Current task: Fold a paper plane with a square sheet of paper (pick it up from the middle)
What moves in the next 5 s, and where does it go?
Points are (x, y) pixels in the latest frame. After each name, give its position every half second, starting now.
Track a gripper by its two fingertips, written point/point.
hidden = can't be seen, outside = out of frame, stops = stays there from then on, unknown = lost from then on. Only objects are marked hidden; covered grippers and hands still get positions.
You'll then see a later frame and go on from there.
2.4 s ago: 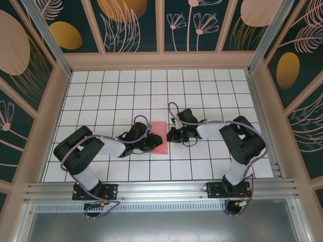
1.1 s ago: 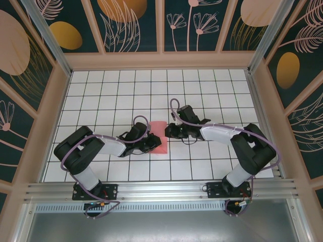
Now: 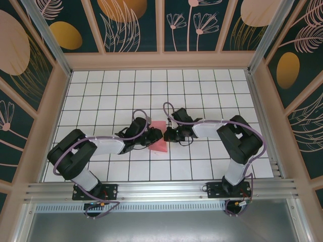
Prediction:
robot's left gripper: (161, 136)/(163, 135) (155, 140)/(157, 138) (154, 140)/(155, 140) stops
robot's right gripper: (165, 139)/(166, 140) (164, 139)/(165, 139) (161, 139)/(161, 139) (161, 146)/(161, 146) (163, 149)/(163, 149) stops

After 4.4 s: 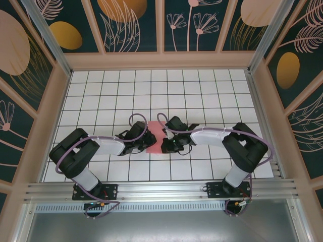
robot's left gripper: (154, 140)/(155, 140) (154, 140)/(155, 140) (154, 140)/(155, 140) (152, 140)/(154, 139) (145, 133)/(146, 132) (148, 128)/(150, 127) (153, 137)/(154, 137) stops
robot's right gripper: (163, 152)/(164, 152) (165, 153)/(166, 153) (162, 151)/(163, 151) (163, 152)/(163, 152) (162, 152)/(163, 152) (162, 149)/(163, 149) (158, 144)/(159, 144) (159, 144)/(160, 144) (159, 146)/(159, 146) (165, 153)/(166, 153) (164, 150)/(165, 149)

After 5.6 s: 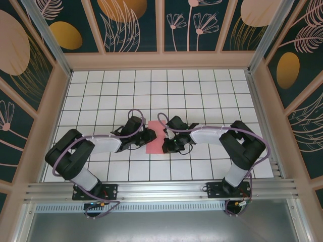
robot's left gripper: (154, 137)/(156, 136) (160, 142)/(161, 141) (158, 145)/(160, 145) (155, 142)/(156, 141) (146, 134)/(149, 133) (137, 129)/(145, 126) (142, 136)/(150, 131) (142, 139)/(150, 133) (145, 138)/(153, 132) stops
robot's right gripper: (164, 152)/(165, 152) (164, 152)/(165, 152) (164, 152)/(165, 152) (164, 152)/(165, 152) (164, 152)/(165, 152) (155, 133)/(160, 133) (160, 123)/(165, 123) (159, 128)/(167, 127) (160, 134)/(166, 134) (159, 137)/(163, 137) (160, 135)/(161, 135)

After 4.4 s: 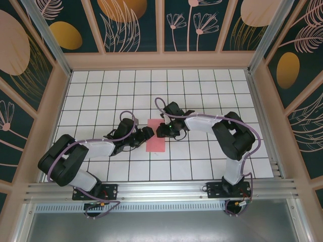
pink paper sheet: (155, 136) (155, 136) (155, 134) (154, 133) (154, 133) (155, 131) (136, 111) (126, 111) (140, 120) (147, 123) (147, 124)
robot's left gripper: (146, 139)/(154, 134) (146, 140)/(153, 134) (149, 136)/(154, 131) (150, 136)/(155, 131) (153, 134)/(155, 132) (154, 133)/(154, 133) (141, 111)/(141, 111) (128, 113)/(128, 113) (146, 126)/(146, 126) (150, 125)/(158, 127) (139, 116)/(154, 114)
robot's right gripper: (159, 136)/(163, 136) (160, 138)/(161, 138) (159, 132)/(159, 132) (159, 132)/(160, 132) (160, 132)/(160, 132) (161, 128)/(165, 129) (176, 111)/(189, 114) (185, 109)/(201, 114) (192, 108)/(207, 116) (193, 112)/(206, 120) (178, 120)/(190, 126)

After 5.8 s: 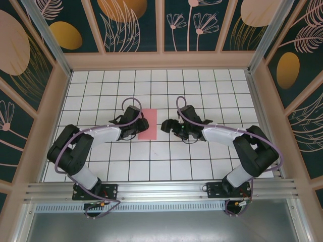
pink paper sheet: (148, 125) (149, 127) (151, 129) (152, 131) (153, 131) (153, 131) (153, 131) (156, 136) stops
robot's left gripper: (140, 126)/(146, 124) (142, 129)/(148, 126) (145, 136)/(151, 132) (145, 136)/(151, 132) (145, 136)/(151, 132) (145, 136)/(151, 132) (145, 136)/(151, 132) (149, 130)/(155, 126) (149, 133)/(154, 130) stops
robot's right gripper: (163, 129)/(174, 133) (162, 129)/(173, 133) (161, 130)/(171, 136) (160, 138)/(168, 142) (158, 141)/(166, 145) (157, 142)/(164, 145) (161, 143)/(161, 143) (166, 147)/(167, 147) (166, 147)/(168, 147) (164, 144)/(165, 144) (157, 138)/(157, 138)

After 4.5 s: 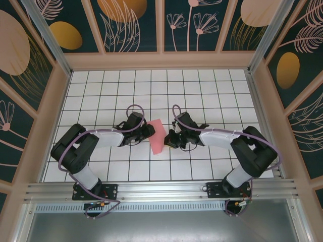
robot's left gripper: (149, 133)/(153, 131) (149, 133)/(154, 131) (147, 128)/(151, 125) (148, 129)/(151, 128) (148, 129)/(152, 128) (148, 129)/(152, 128) (148, 129)/(152, 128) (148, 129)/(152, 128) (146, 125)/(151, 123) (143, 127)/(147, 124) (149, 128)/(151, 127)
robot's right gripper: (165, 144)/(165, 144) (157, 138)/(157, 138) (157, 139)/(157, 139) (156, 138)/(157, 139) (156, 139)/(156, 139) (156, 138)/(156, 138) (155, 138)/(156, 139) (155, 138)/(156, 139) (153, 137)/(156, 138) (152, 137)/(156, 138) (156, 138)/(156, 138)

